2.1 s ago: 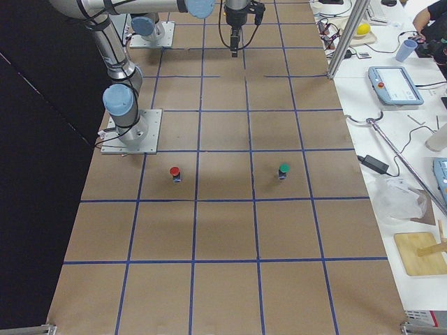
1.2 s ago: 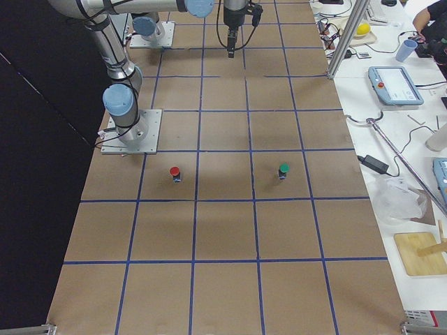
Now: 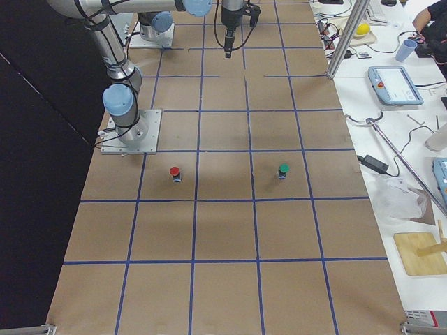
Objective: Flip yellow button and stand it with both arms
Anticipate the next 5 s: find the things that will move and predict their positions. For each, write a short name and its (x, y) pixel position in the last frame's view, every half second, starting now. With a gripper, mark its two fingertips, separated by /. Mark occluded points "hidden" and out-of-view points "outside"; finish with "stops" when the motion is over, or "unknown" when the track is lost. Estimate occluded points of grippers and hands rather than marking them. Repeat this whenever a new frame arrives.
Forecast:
black robot gripper: (228, 57)/(229, 52) (228, 58)/(229, 52) (228, 58)/(229, 52) (228, 58)/(229, 52) (228, 58)/(229, 52) (228, 58)/(230, 52) (229, 58)/(230, 52) (228, 58)/(229, 53) (228, 54)/(232, 51) (228, 47)/(238, 46) (228, 40)/(243, 41)

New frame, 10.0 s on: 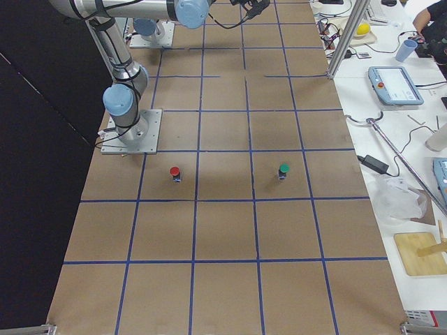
yellow push button: hidden hidden hidden (242, 105) (238, 121) (237, 136) (240, 147) (241, 156) (241, 163) (241, 166) (239, 167)
black robot gripper: outside outside outside (236, 103)/(245, 102) (234, 119)/(242, 118) (233, 134)/(241, 132) (235, 144)/(244, 142) (236, 152)/(245, 151) (237, 159)/(246, 158) (236, 163)/(245, 161) (234, 163)/(243, 162)

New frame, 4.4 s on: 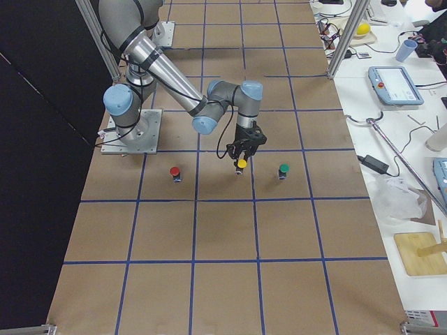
yellow push button: (241, 166) (239, 167) (237, 167) (235, 168) stops
black robot gripper: (236, 163)/(245, 161) (234, 163)/(243, 162) (232, 164)/(241, 162) (229, 164)/(240, 163) (226, 165)/(241, 163) (230, 150)/(244, 146) (236, 131)/(247, 125) (240, 113)/(250, 104) (234, 92)/(241, 84) (228, 71)/(233, 64) (223, 57)/(227, 50)

